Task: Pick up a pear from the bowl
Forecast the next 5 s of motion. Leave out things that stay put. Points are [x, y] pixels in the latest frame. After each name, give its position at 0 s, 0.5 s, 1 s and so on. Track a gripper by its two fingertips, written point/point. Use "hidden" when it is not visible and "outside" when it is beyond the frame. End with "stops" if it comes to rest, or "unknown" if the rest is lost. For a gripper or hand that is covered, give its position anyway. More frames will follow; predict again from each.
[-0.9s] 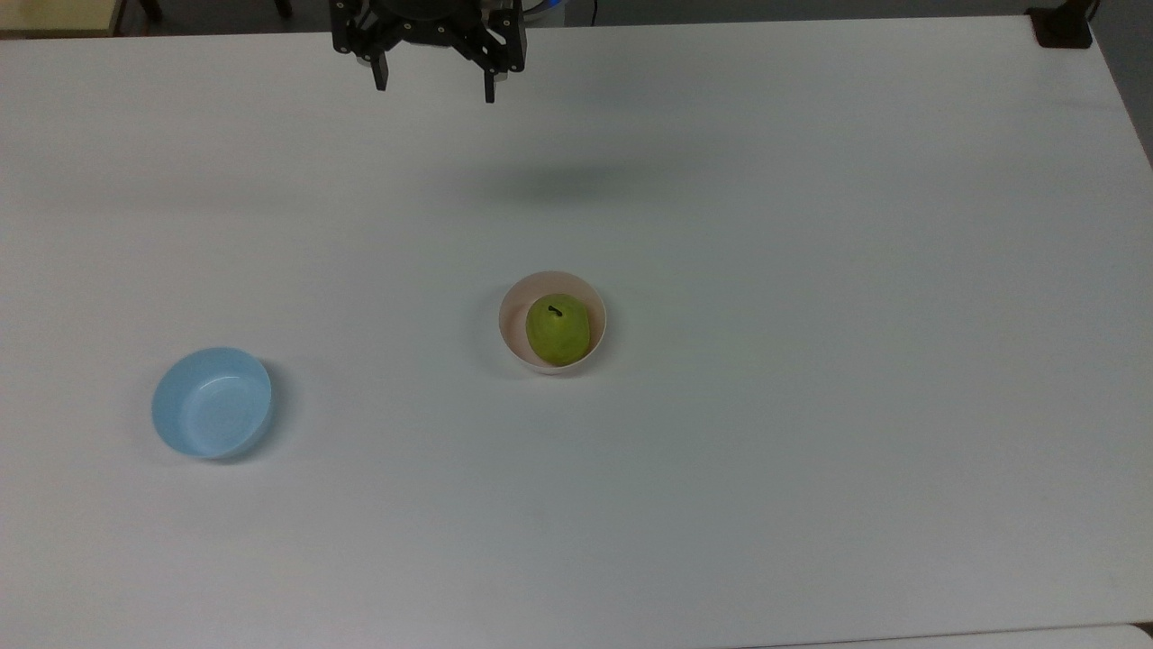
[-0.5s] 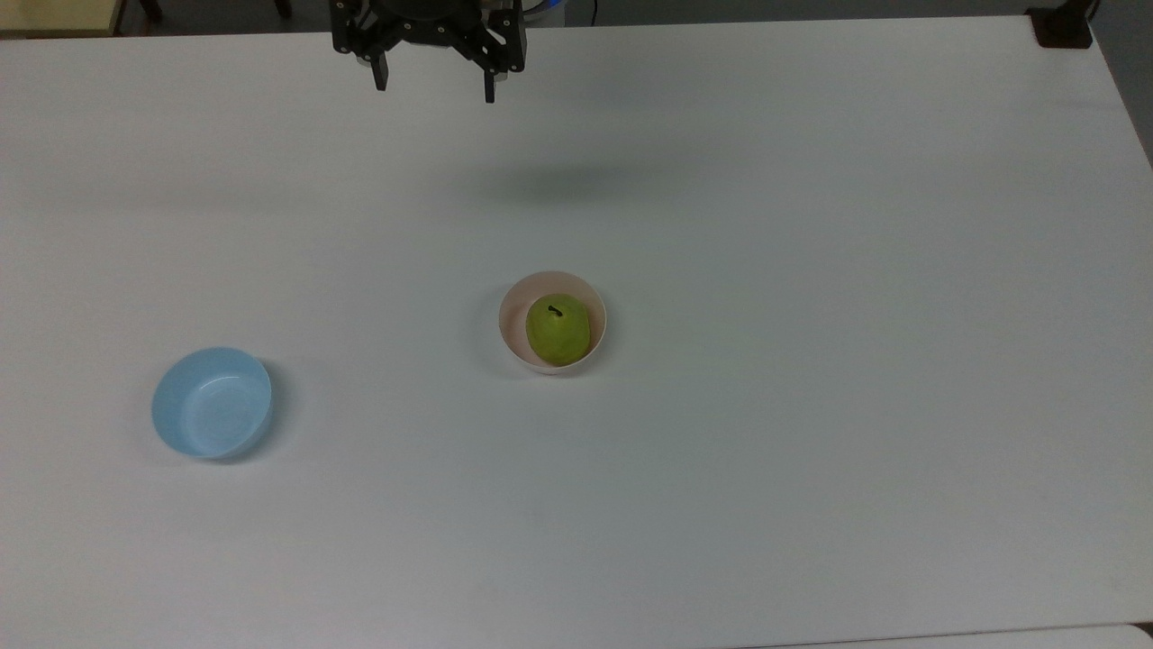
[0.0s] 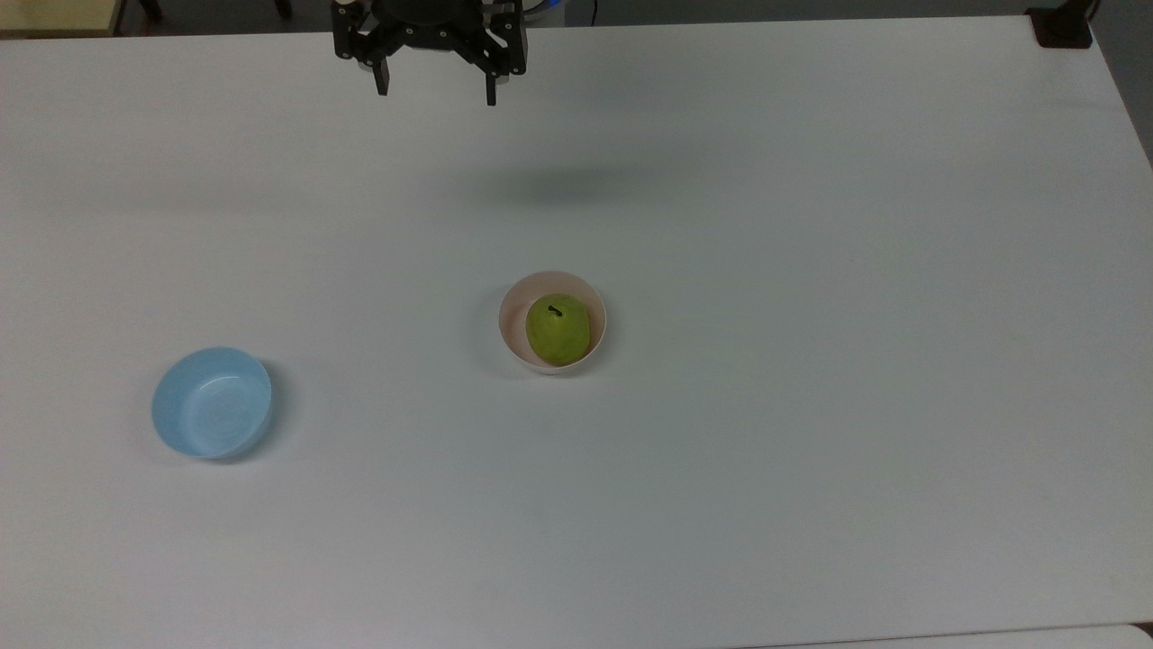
green pear: [559, 330] [559, 330] [559, 330] [559, 330] [559, 330] [558, 330] [557, 330] [554, 317] [512, 304] [442, 314] [403, 344]
black robot gripper: [384, 94]/[492, 105] [431, 176]/[533, 177] [470, 250]/[565, 245] [502, 303]/[590, 294] [514, 323]/[596, 314] [519, 328]/[591, 319] [524, 328]/[588, 320] [522, 313]/[585, 307] [478, 297]/[543, 293] [407, 305]/[474, 306] [368, 335]/[433, 337]

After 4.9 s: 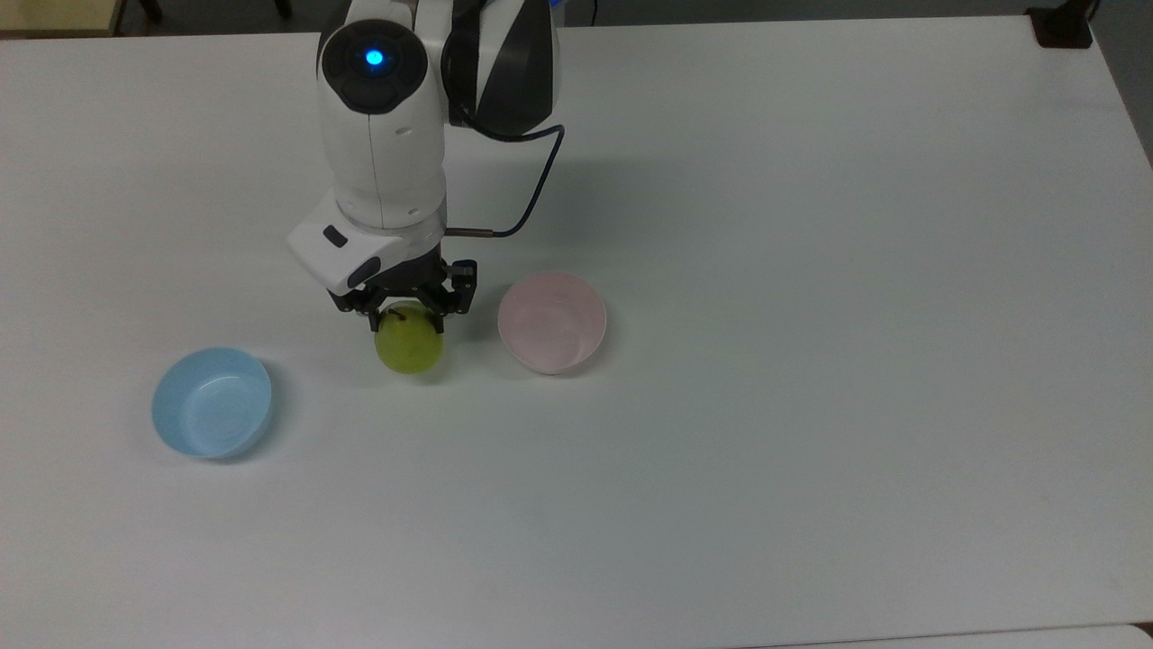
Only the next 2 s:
green pear: [409, 339] [384, 360] stops
black robot gripper: [375, 330]/[440, 332] [350, 349]/[415, 353] [330, 329]/[418, 334] [341, 263]/[441, 271] [353, 178]/[460, 188]

